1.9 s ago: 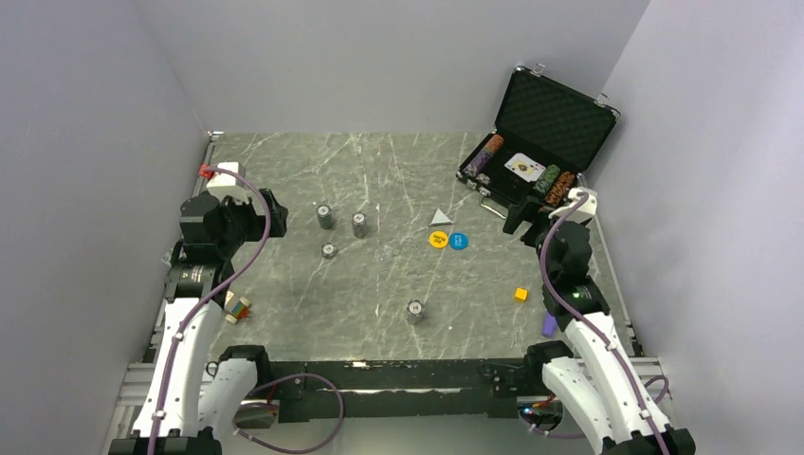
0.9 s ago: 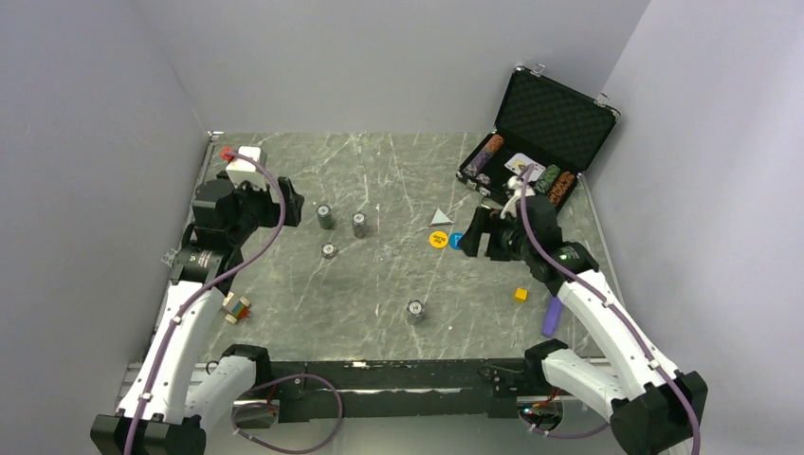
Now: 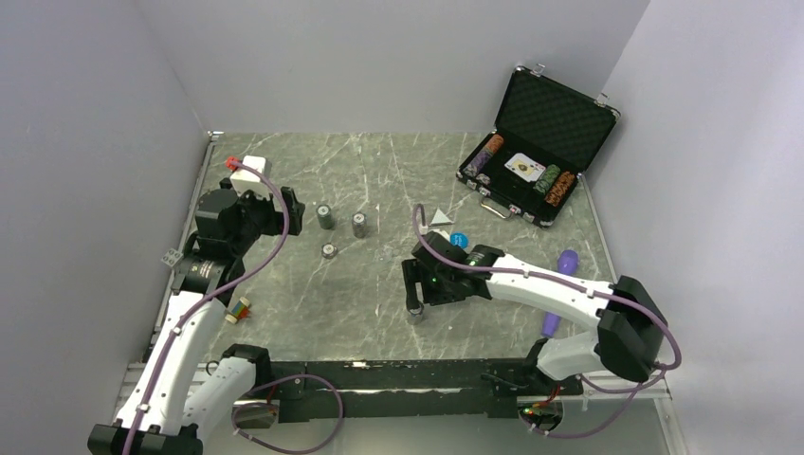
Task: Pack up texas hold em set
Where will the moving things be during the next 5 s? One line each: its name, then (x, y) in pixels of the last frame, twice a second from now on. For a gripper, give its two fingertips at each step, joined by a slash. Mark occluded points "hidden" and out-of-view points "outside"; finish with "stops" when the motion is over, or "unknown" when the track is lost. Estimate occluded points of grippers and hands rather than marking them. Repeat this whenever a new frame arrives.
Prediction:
tall grey poker chip stack: (415, 312) (415, 312) (406, 298) (397, 283) (388, 272) (386, 273) (386, 274) (384, 266) hidden hidden hidden
robot's left gripper: (266, 199)/(303, 205) (265, 200)/(303, 206) (278, 200)/(314, 212) (359, 231)/(370, 264) (384, 260)/(386, 291) (389, 271)/(390, 288) (392, 273)/(393, 285) (390, 271)/(392, 280) (387, 265)/(389, 271) stops
robot's right gripper: (408, 304)/(438, 299) (405, 308)/(429, 302) (413, 305)/(425, 301) (410, 255)/(421, 253) (390, 266)/(397, 263) (384, 269)/(391, 267) (382, 267)/(396, 260) (385, 277)/(405, 249) (374, 281)/(399, 246) (368, 280)/(396, 246) (370, 270)/(391, 246)

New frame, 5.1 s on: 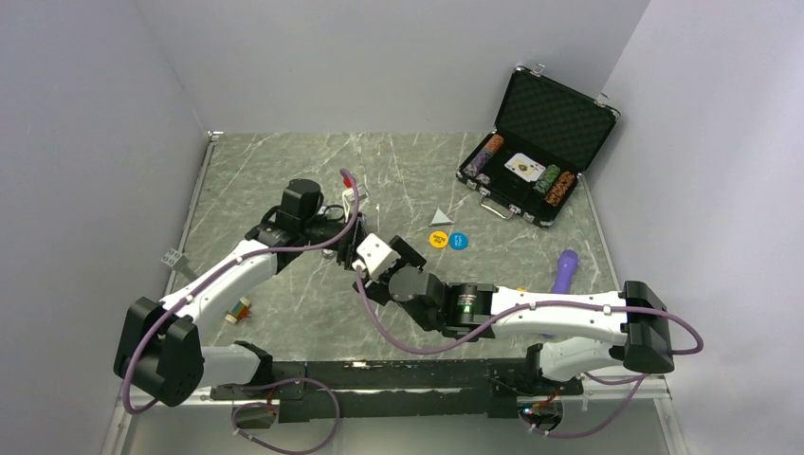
robot's left gripper: (386, 265)/(388, 270) (358, 229)/(370, 243) (323, 206)/(348, 223) (330, 211)/(352, 227) stops
robot's right gripper: (369, 270)/(391, 246) (388, 267)/(409, 244) (460, 208)/(486, 199) (514, 193)/(540, 195) (515, 202)/(539, 201) (515, 196)/(538, 191) stops

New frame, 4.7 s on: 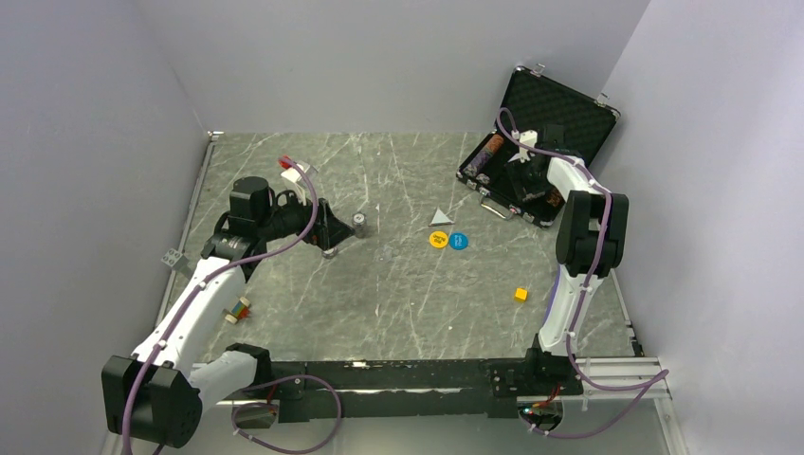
robot's right gripper: (519, 197)/(541, 190) (517, 197)/(540, 189) (515, 193)/(543, 183) (512, 194)/(542, 195) (503, 192)/(530, 201) (502, 193)/(529, 202) (503, 191)/(530, 200) (502, 195)/(529, 203) (502, 199)/(528, 207) (510, 191)/(537, 199) (510, 191)/(540, 198)

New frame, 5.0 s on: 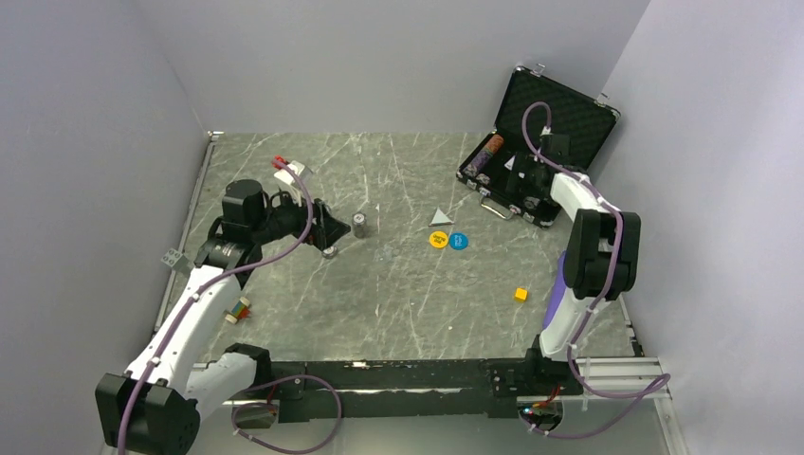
short grey poker chip stack: (329, 251) (329, 251) (329, 251) (329, 251) hidden hidden hidden (358, 253) (368, 256) (378, 256) (401, 231)
robot's left gripper: (326, 211)/(349, 227) (309, 211)/(339, 222) (310, 234)/(335, 237) (317, 249)/(338, 252) (318, 250)/(337, 254) (324, 250)/(337, 253) (331, 247)/(343, 252) (350, 242)/(361, 254) (367, 252)/(375, 266) (369, 254)/(377, 268) (363, 245)/(382, 276)
robot's right gripper: (511, 189)/(541, 196) (492, 186)/(523, 191) (478, 201)/(510, 203) (485, 202)/(519, 205) (486, 203)/(519, 206) (486, 204)/(520, 206) (475, 206)/(505, 209) (418, 239)/(438, 241) (383, 251)/(399, 252) (370, 255)/(381, 255) (371, 257)/(375, 256)

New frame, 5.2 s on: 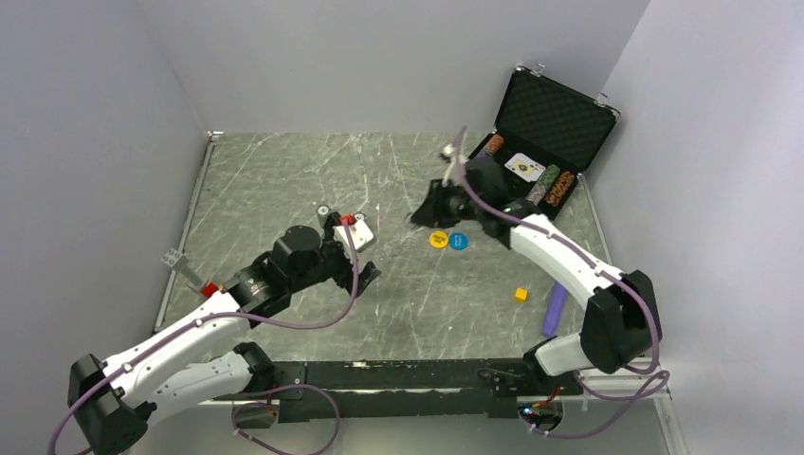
short grey poker chip stack: (412, 219) hidden hidden hidden hidden hidden hidden (529, 205) hidden hidden hidden
robot's left gripper: (357, 238)/(380, 270) (327, 214)/(357, 236) (327, 216)/(357, 237) (330, 217)/(359, 239) (331, 218)/(360, 240) (332, 219)/(361, 241) (328, 219)/(358, 239) (298, 210)/(333, 218) (304, 201)/(336, 206) (310, 210)/(335, 214) (318, 216)/(333, 218)
robot's right gripper: (411, 220)/(415, 219) (490, 201)/(494, 199) (517, 197)/(522, 193) (524, 204)/(527, 200) (523, 204)/(527, 200) (529, 207)/(538, 197) (525, 191)/(536, 182) (496, 167)/(513, 160) (482, 179)/(496, 175) (480, 182)/(493, 180) (480, 186)/(492, 184)

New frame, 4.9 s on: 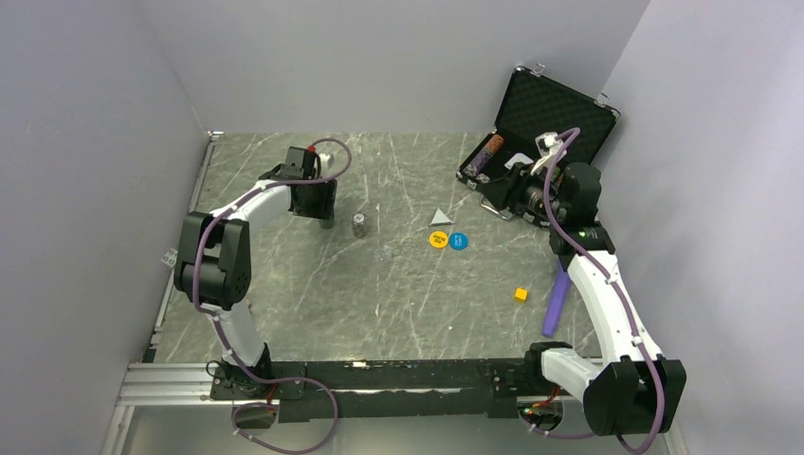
green poker chip stack: (325, 216) (328, 215) (333, 207) (377, 221) (381, 223) (381, 224) hidden hidden hidden hidden hidden
robot's left gripper: (316, 216)/(333, 218) (323, 213)/(333, 214) (323, 199)/(334, 201) (371, 219)/(378, 222) (380, 226)/(386, 230) (383, 227)/(388, 230) (375, 219)/(390, 230) (345, 196)/(370, 209) stops
robot's right gripper: (480, 185)/(492, 183) (478, 191)/(488, 189) (448, 206)/(458, 201) (395, 233)/(405, 221) (383, 240)/(394, 224) (386, 240)/(397, 226) (403, 237)/(414, 227) (464, 190)/(477, 190) (501, 159)/(511, 166) (493, 162)/(502, 170) (489, 163)/(497, 171)

